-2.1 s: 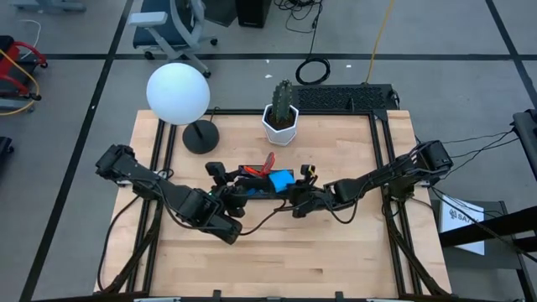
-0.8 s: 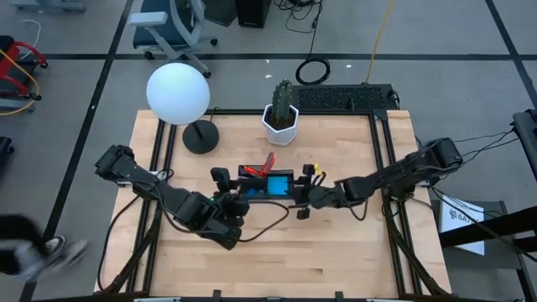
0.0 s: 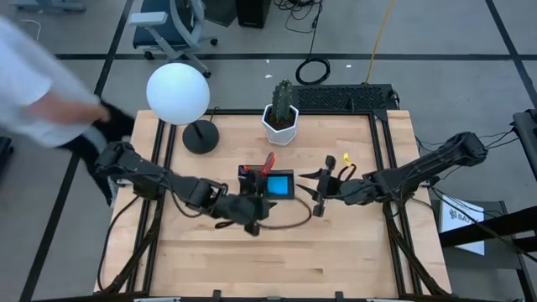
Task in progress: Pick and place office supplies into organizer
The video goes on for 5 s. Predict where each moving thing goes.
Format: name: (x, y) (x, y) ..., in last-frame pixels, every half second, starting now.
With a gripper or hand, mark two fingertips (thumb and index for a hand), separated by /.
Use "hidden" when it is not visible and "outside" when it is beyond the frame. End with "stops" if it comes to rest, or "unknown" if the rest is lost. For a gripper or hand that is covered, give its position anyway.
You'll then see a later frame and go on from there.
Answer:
passerby's hand: (106, 110)/(109, 117) (180, 29)/(184, 34) outside outside outside outside outside outside outside outside outside
robot's left gripper: (277, 193)/(276, 200) (257, 164)/(258, 171) (241, 164)/(241, 171) (228, 161)/(228, 168) (223, 156)/(224, 163) (221, 156)/(222, 163) (221, 156)/(222, 162) (212, 150)/(213, 157) (209, 151)/(211, 157) (212, 155)/(214, 161) (213, 158)/(215, 164)
robot's right gripper: (297, 183)/(299, 175) (300, 187)/(302, 179) (308, 180)/(309, 172) (332, 171)/(332, 163) (344, 161)/(345, 154) (350, 162)/(352, 154) (358, 157)/(359, 150) (360, 161)/(361, 154) (360, 162)/(360, 155) (349, 171)/(350, 164) (340, 180)/(341, 173)

